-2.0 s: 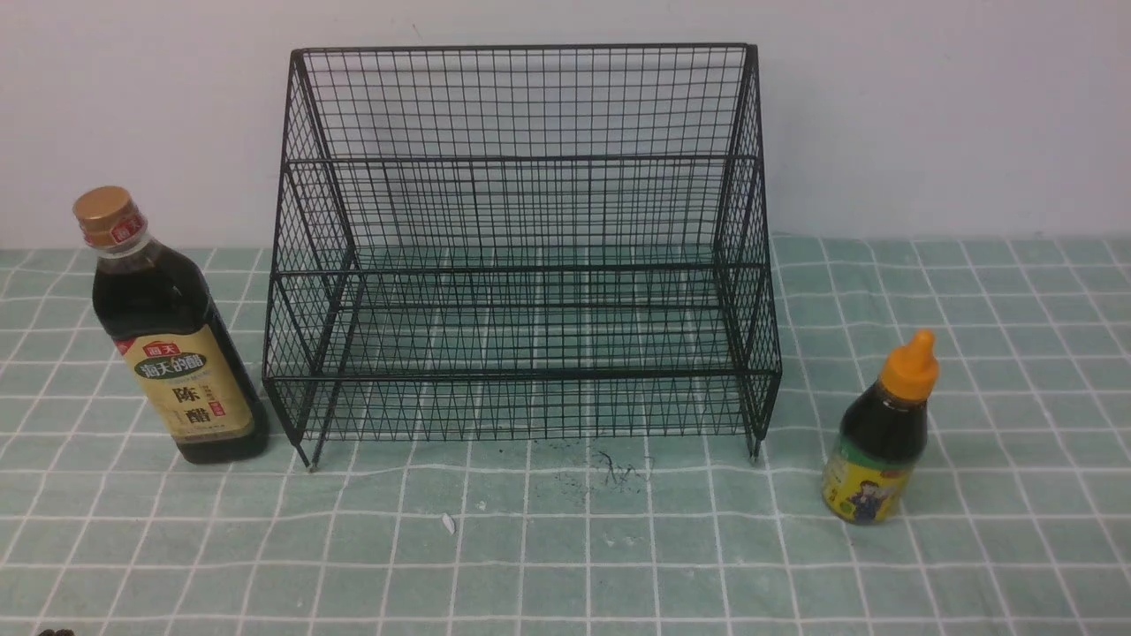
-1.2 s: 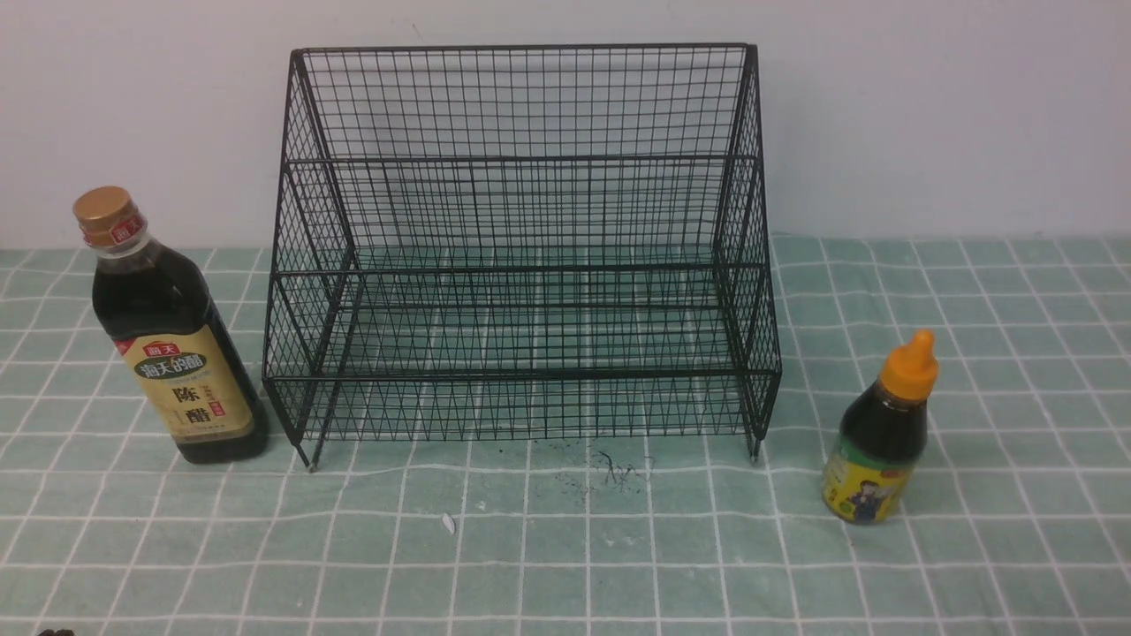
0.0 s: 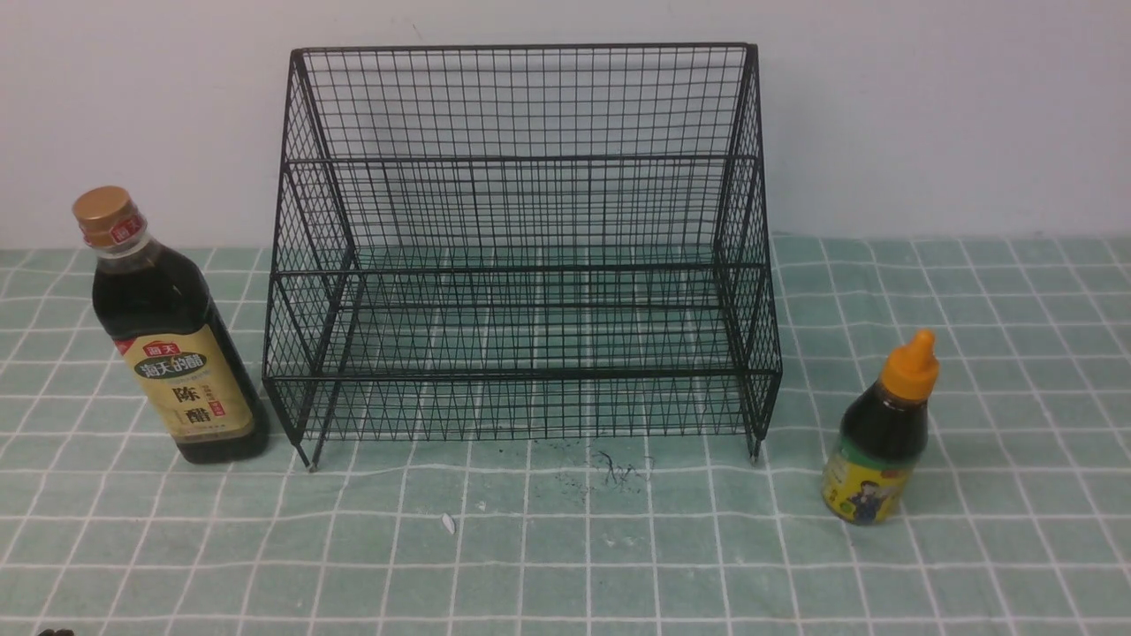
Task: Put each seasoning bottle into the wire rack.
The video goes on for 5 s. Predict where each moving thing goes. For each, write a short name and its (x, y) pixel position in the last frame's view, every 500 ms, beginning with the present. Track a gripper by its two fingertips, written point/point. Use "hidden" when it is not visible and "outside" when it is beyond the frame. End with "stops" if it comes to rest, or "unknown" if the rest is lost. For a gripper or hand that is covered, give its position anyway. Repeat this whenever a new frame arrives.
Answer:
small sauce bottle with orange cap: (880, 433) (880, 433) (887, 431) (795, 281) (716, 210) (678, 245) (662, 294) (657, 322) stops
robot's right gripper: outside (952, 318)/(1035, 307) (878, 395)/(942, 384) (853, 217)/(902, 204) (700, 126)/(746, 109) (658, 195)/(700, 179) (639, 239)/(679, 224) (638, 275)/(678, 261) (700, 95)/(766, 80) outside outside

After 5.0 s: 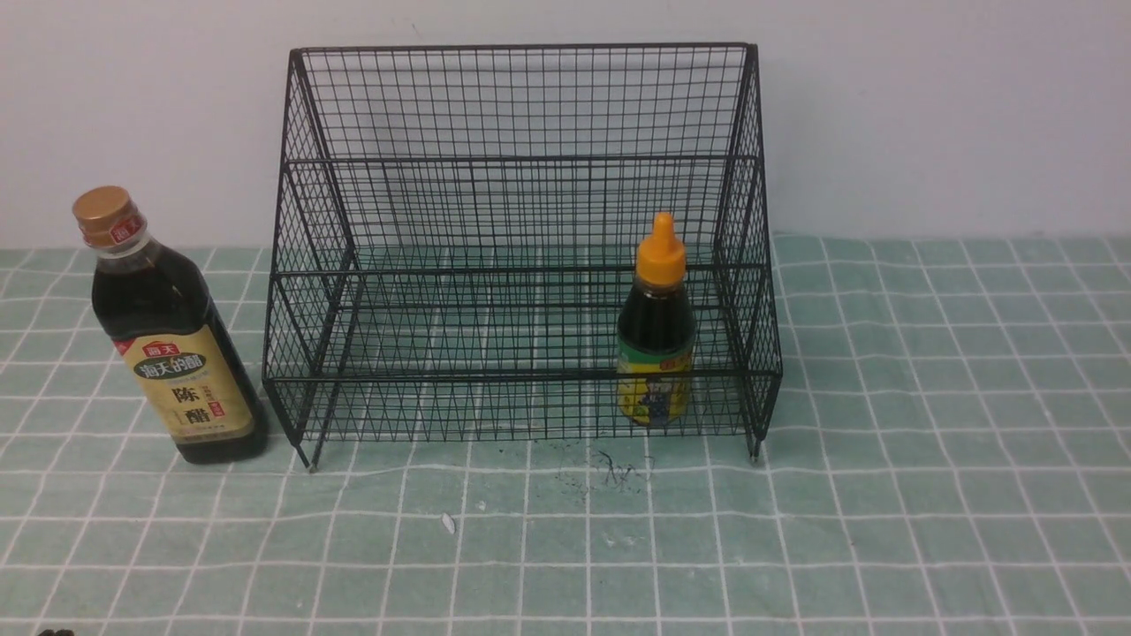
tall dark vinegar bottle: (171, 330) (171, 330) (171, 330) (171, 330) (171, 330) (171, 330) (171, 330) (171, 330) (171, 330) (164, 330) (82, 147)
robot's left gripper: outside outside outside outside outside (38, 612)/(38, 612) outside outside/(19, 121) (46, 161)/(146, 141) (95, 203)/(144, 193) outside

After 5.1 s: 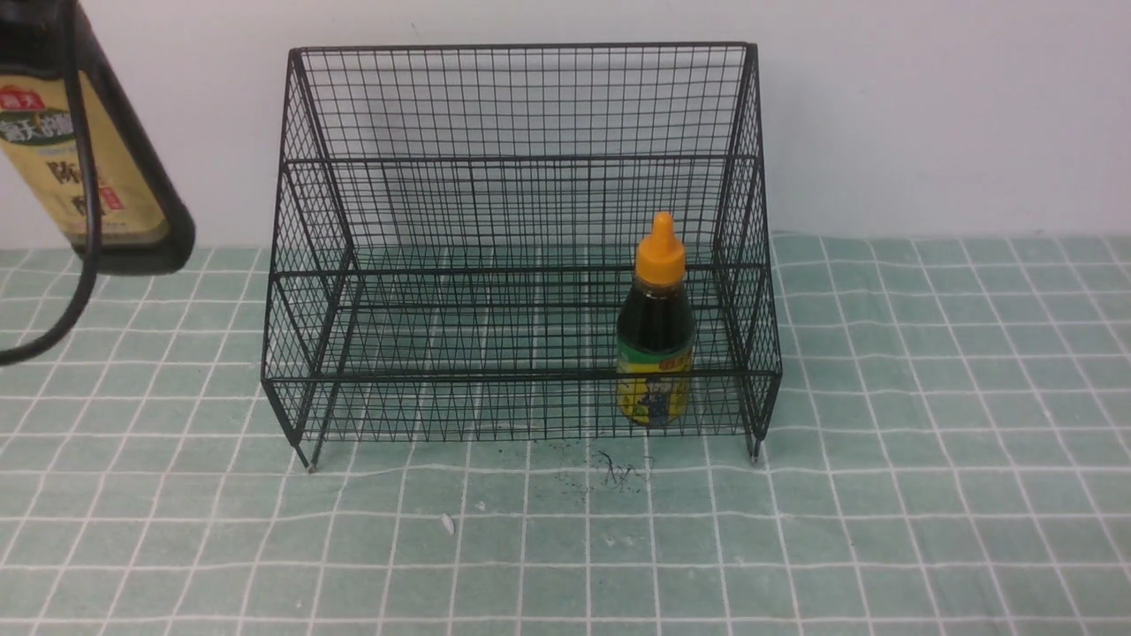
tall dark vinegar bottle: (62, 101) (249, 55) (350, 125) (373, 208) (372, 216) stops
robot's left gripper: outside outside outside (337, 49)/(383, 45) (341, 68)/(386, 65) (338, 69)/(391, 71) (327, 49)/(398, 57) outside outside outside outside

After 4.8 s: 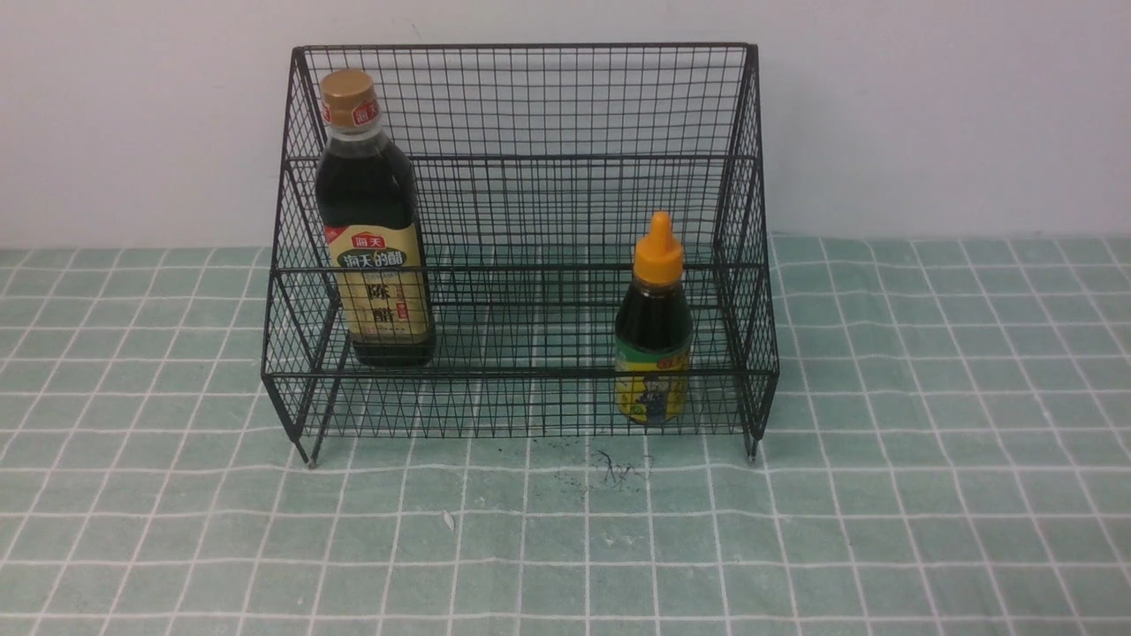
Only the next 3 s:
robot's left gripper: outside (33, 81)/(33, 81) outside outside outside stops

